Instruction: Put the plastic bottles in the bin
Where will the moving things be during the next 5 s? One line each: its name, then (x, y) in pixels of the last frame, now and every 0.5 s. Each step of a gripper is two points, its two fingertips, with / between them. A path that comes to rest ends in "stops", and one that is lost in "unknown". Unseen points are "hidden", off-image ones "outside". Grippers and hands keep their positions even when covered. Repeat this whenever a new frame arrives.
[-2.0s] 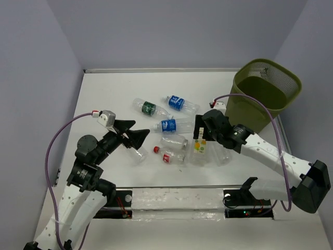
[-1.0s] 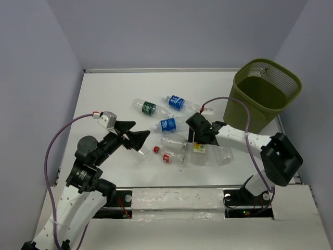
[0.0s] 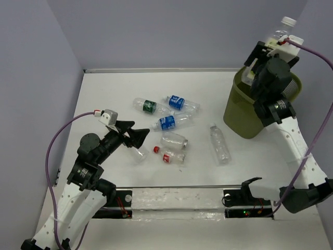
clear bottle with fruit label: (268, 52) (262, 76) hidden (252, 108) (252, 108) (250, 108) hidden (250, 108) stops
slim clear bottle: (220, 144) (221, 144) (218, 144) (219, 144) (217, 145) (212, 130) (231, 80) (272, 70) (258, 105) hidden hidden
clear plastic jar: (137, 151) (136, 151) (137, 151) (137, 151) (137, 151) (136, 151) (136, 151) (136, 151) (136, 150) (141, 128) (166, 117)
robot's left gripper: (135, 121)/(149, 129) (130, 122)/(146, 125) (127, 124)/(144, 123) (125, 134)/(141, 129) (124, 137)/(141, 130) (125, 147)/(140, 139) (126, 150)/(141, 142) (126, 149)/(140, 140) (126, 146)/(139, 138) (130, 123)/(143, 117) (165, 109)/(178, 107)
robot's right gripper: (256, 49)/(277, 57) (265, 60)/(286, 67) (227, 78)/(246, 80) (210, 136)/(228, 137) (211, 140)/(225, 142) (210, 129)/(218, 130) (226, 75)/(236, 77) (274, 64)/(289, 72) (263, 66)/(282, 76) (222, 98)/(232, 97) (180, 123)/(187, 118)

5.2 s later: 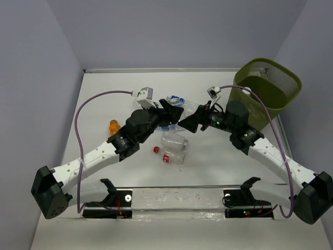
clear plastic jar: (174, 114) (183, 105) (212, 87) (262, 77) (256, 108) hidden (260, 111) (260, 111) (260, 111) (260, 111) hidden
red-capped bottle: (170, 156) (170, 156) (170, 156) (170, 156) (170, 156) (170, 156) (170, 156) (170, 156) (168, 155) (181, 134) (238, 63)
orange bottle: (116, 132) (116, 132) (116, 132) hidden (116, 132) (116, 132) (117, 131) (120, 128) (122, 120) (125, 113) (137, 100)
robot's left gripper: (169, 110)/(182, 108) (171, 108)/(184, 107) (137, 114)/(153, 109) (116, 125)/(136, 119) (103, 130)/(121, 122) (107, 131)/(123, 123) (108, 135)/(124, 128) (113, 136)/(126, 131) (116, 123)/(129, 118) (119, 118)/(131, 113) (131, 111)/(144, 109)
robot's right gripper: (178, 122)/(186, 118) (173, 121)/(178, 118) (196, 91)/(208, 89) (257, 73)/(277, 82) (227, 75)/(245, 79) (169, 105)/(183, 100) (163, 138)/(174, 129) (166, 159)/(175, 150) (168, 168)/(177, 157) (166, 163)/(174, 155) (238, 64)/(254, 67)

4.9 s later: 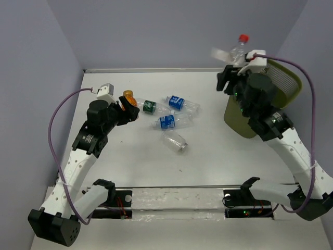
clear plastic jar: (175, 141) (171, 145) (171, 144) (174, 142) (173, 143) (170, 145) (172, 143) (173, 142) (174, 135) (244, 80) hidden
red-capped bottle: (236, 57) (247, 85) hidden hidden hidden hidden hidden hidden hidden hidden hidden
orange bottle: (130, 105) (167, 82) (219, 57) (252, 60) (261, 94) hidden (257, 114) stops
robot's left gripper: (126, 111)/(138, 109) (157, 93)/(170, 93) (211, 63)/(227, 64) (247, 66)/(261, 69) (252, 71)/(269, 75) (231, 62)/(250, 67) (141, 111)/(158, 107) (127, 111)/(146, 110) (124, 115)/(144, 114) (121, 115)/(141, 113) (122, 116)/(140, 113)
robot's right gripper: (216, 74)/(232, 74) (255, 71)/(275, 79) (264, 84)/(283, 86) (261, 96)/(277, 91) (260, 103)/(275, 96) (249, 102)/(263, 95) (179, 122)/(191, 117) (168, 144)/(181, 137) (162, 150)/(172, 142) (208, 70)/(226, 70) (258, 71)/(279, 80)

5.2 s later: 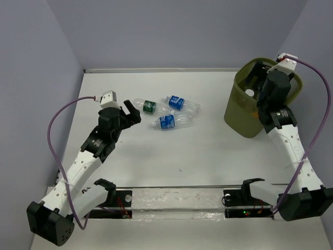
blue-label bottle: (182, 104) (182, 104) (182, 104) (181, 103) (181, 100) (218, 71) (271, 45) (261, 97) (259, 98) stops
blue-label bottle: (173, 121) (173, 121) (173, 121) (173, 122) (173, 123) (173, 131) (174, 142) (173, 151) (173, 156) (172, 156) (196, 132)
green-label bottle: (153, 107) (153, 107) (153, 108) (153, 108) (153, 108) (153, 107) (152, 103) (155, 86) (157, 64) (152, 51) (160, 40)
robot's left gripper: (121, 116)/(138, 111) (134, 120)/(147, 110) (138, 105)/(150, 94) (137, 108)/(148, 97) (137, 108)/(148, 98) (137, 105)/(147, 97) (138, 104)/(147, 96) (140, 84)/(149, 77) (142, 60)/(151, 54) (131, 45)/(141, 39) (143, 36)/(154, 31)
robot's right gripper: (253, 70)/(272, 77) (183, 91)/(197, 85) (180, 101)/(191, 93) (176, 103)/(186, 94) (175, 103)/(182, 96) (178, 73)/(188, 66) (264, 42)/(281, 47) (253, 65)/(272, 71) (168, 141)/(175, 128) (165, 166)/(171, 152) (169, 137)/(178, 127)

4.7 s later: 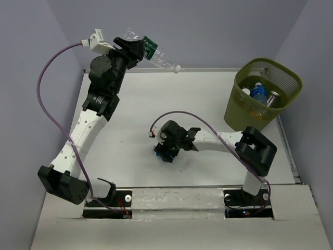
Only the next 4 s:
blue-label bottle: (172, 156) (211, 117) (262, 78) (279, 72) (275, 83) (274, 86) stops
green-label bottle: (152, 51) (166, 33) (197, 39) (223, 45) (239, 52) (250, 69) (250, 84) stops
robot's left gripper: (133, 46)/(143, 40) (142, 26)/(153, 21) (188, 36)/(200, 33) (204, 30)/(217, 27) (223, 45)/(236, 44) (239, 60)/(259, 63) (230, 50)/(253, 54) (143, 61)/(166, 59) (101, 115)/(118, 113)
robot's right gripper: (163, 159)/(168, 149) (185, 119)/(197, 109) (263, 65)/(283, 70) (271, 53)/(293, 59) (280, 48)/(305, 56) (270, 59)/(294, 63) (266, 64)/(289, 67) (252, 84)/(272, 76) (226, 115)/(236, 102)

